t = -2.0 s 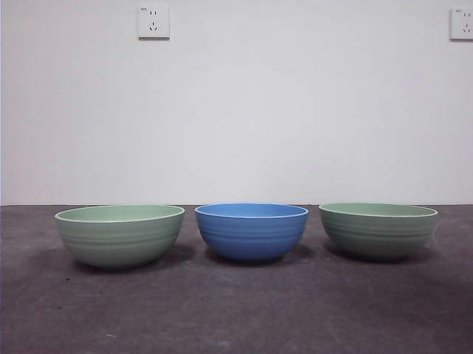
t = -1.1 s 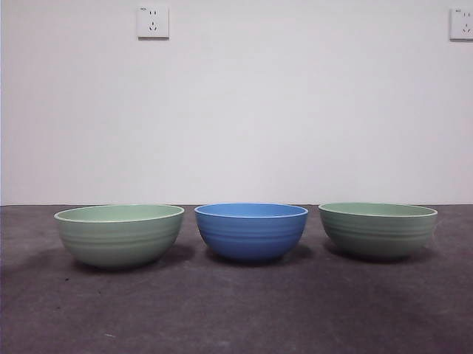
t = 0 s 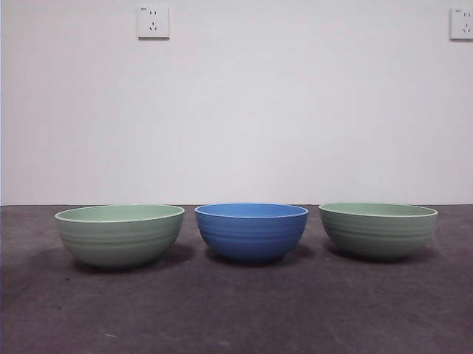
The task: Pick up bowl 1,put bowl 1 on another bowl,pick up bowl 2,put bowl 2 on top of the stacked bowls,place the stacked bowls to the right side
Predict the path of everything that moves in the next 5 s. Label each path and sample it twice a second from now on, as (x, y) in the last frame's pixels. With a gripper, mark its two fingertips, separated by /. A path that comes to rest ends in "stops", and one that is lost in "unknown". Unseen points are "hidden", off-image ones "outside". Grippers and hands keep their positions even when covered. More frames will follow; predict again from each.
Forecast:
green bowl: (378, 231) (378, 231) (378, 231) (378, 231) (378, 231) (378, 231) (379, 211) (368, 161) (288, 144) (249, 200) (247, 217)
right gripper: outside outside outside (423, 108)/(472, 133) (404, 172)/(472, 196) (403, 212)/(463, 229) (416, 209)/(444, 216) (411, 166)/(417, 168) (329, 146)/(334, 148) (290, 183)/(302, 185) (286, 161)/(313, 167)

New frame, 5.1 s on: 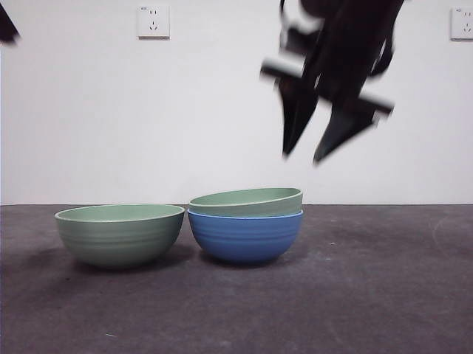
green bowl: (120, 236) (120, 236) (120, 236) (120, 230) (146, 154) (223, 130) (245, 205) stops
left gripper: (0, 59)/(16, 41) (33, 196)/(95, 184) (43, 223)/(85, 219) (69, 218)/(75, 218) (97, 142)/(102, 143) (175, 124)/(180, 125) (196, 191)/(202, 192) (184, 163)/(220, 156) outside outside outside
right gripper: (285, 157)/(315, 164) outside outside outside outside outside outside outside (293, 88)/(363, 114) (261, 193)/(327, 211) (258, 203)/(309, 219)

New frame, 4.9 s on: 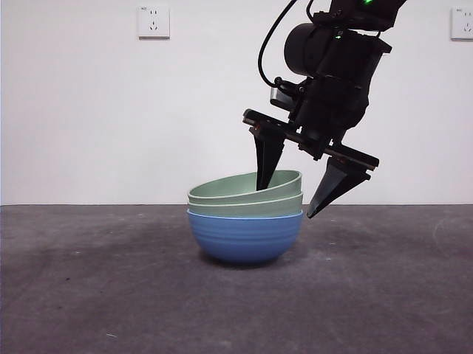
green bowl: (246, 221) (245, 220) (255, 212) (320, 189) (364, 211) (367, 215) stops
green bowl: (245, 205) (244, 205) (255, 198) (319, 176) (364, 198) (367, 203) stops
blue bowl: (245, 235) (244, 235) (254, 227) (320, 204) (365, 224) (367, 227) stops
right gripper: (257, 201)/(309, 218) (267, 214)/(305, 227) (293, 204)/(310, 211) (355, 179)/(373, 184) (400, 203)/(418, 206) (400, 209)/(421, 215) (395, 179)/(435, 192) (429, 71)/(472, 85) outside outside outside

